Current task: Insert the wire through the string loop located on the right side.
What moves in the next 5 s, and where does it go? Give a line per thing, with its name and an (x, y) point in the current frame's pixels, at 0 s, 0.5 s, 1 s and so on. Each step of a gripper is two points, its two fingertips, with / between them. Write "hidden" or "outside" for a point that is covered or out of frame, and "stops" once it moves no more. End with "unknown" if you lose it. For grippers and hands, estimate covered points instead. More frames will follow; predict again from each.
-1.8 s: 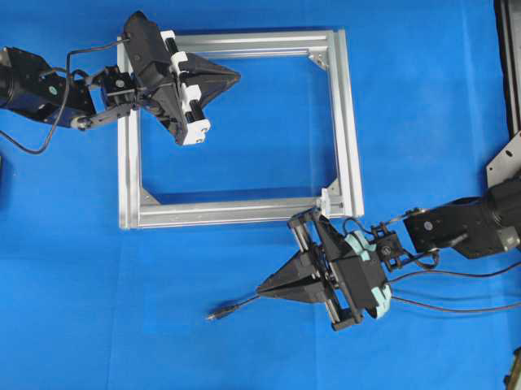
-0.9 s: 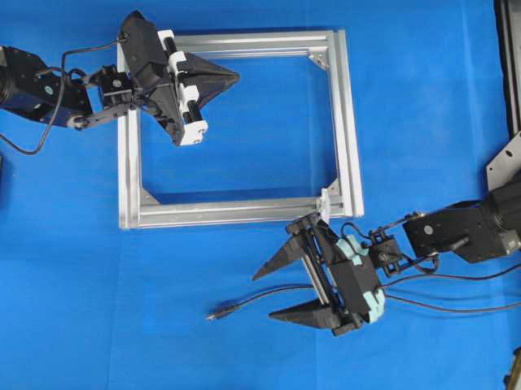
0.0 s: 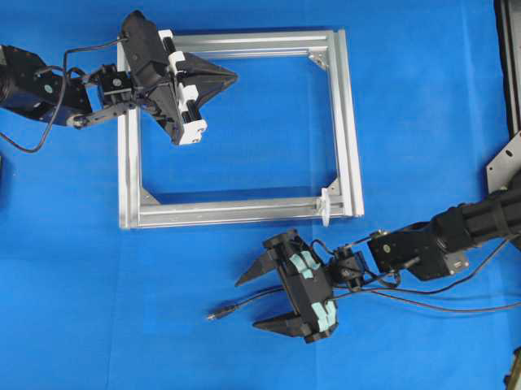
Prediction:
black wire with plug: (362, 292) (364, 292) (364, 291) (363, 289) (363, 289) (363, 289) (368, 286) (395, 268) (422, 251) (426, 243) (428, 216)
robot's right gripper: (252, 329)/(237, 287) (248, 306)/(247, 304) (248, 304)/(248, 303) (248, 303)/(247, 302) (248, 303)/(247, 301) (248, 302)/(248, 301) (253, 301)/(252, 299) (309, 284)/(309, 282) (368, 264)/(367, 263) (376, 260)/(376, 259) (374, 223)/(373, 222)

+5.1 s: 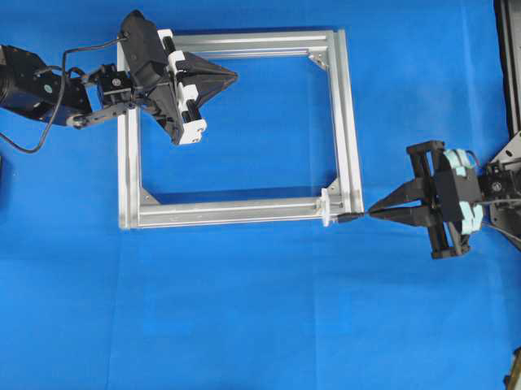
black wire with plug: (428, 208) (429, 206) (429, 203) (428, 202) (428, 203) (427, 203) (422, 205) (415, 208) (408, 211) stops
robot's left gripper: (235, 79)/(236, 82) (235, 79)/(236, 82) (235, 78)/(236, 82) (235, 78)/(236, 82) (235, 78)/(236, 82) (235, 78)/(236, 82) (235, 78)/(236, 82) (235, 78)/(236, 82) (240, 117)/(241, 120) (234, 205)/(234, 209) (239, 222)/(239, 226)
robot's right gripper: (374, 215)/(373, 214) (373, 206)/(373, 205) (373, 206)/(373, 205) (373, 206)/(373, 205) (373, 206)/(373, 205) (372, 207)/(372, 205) (348, 209)/(347, 208) (326, 212)/(326, 210) stops

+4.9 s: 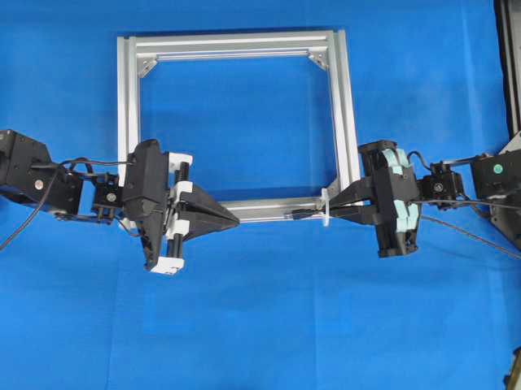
robot's left gripper: (233, 222)/(233, 226) (284, 222)/(284, 226) (300, 211)/(300, 215) (300, 194)/(300, 232) (299, 187)/(299, 241) (297, 195)/(299, 246) (299, 196)/(300, 246) (299, 198)/(300, 242) (300, 214)/(300, 221) stops
robot's right gripper: (326, 212)/(326, 210) (326, 212)/(326, 210) (326, 212)/(326, 210) (326, 212)/(326, 210) (326, 212)/(326, 210) (326, 212)/(326, 210) (326, 212)/(326, 210) (326, 212)/(326, 210) (326, 212)/(326, 210) (330, 223)/(328, 200) (334, 234)/(329, 189)

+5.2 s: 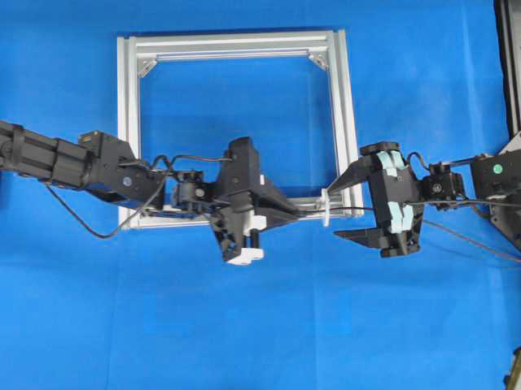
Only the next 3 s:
black wire with plug: (402, 214) (370, 224) (332, 223) (324, 220) (325, 220) (327, 219) (330, 218)
robot's left gripper: (293, 214)/(293, 222) (222, 207)/(222, 215) (151, 202)/(150, 210) (133, 204)/(132, 212) (138, 185)/(132, 235) (142, 183)/(136, 234) (153, 183)/(145, 237)
robot's right gripper: (334, 234)/(329, 189) (334, 234)/(329, 189) (333, 234)/(328, 190) (333, 234)/(328, 190) (333, 234)/(328, 190) (336, 232)/(331, 187) (350, 221)/(345, 172)

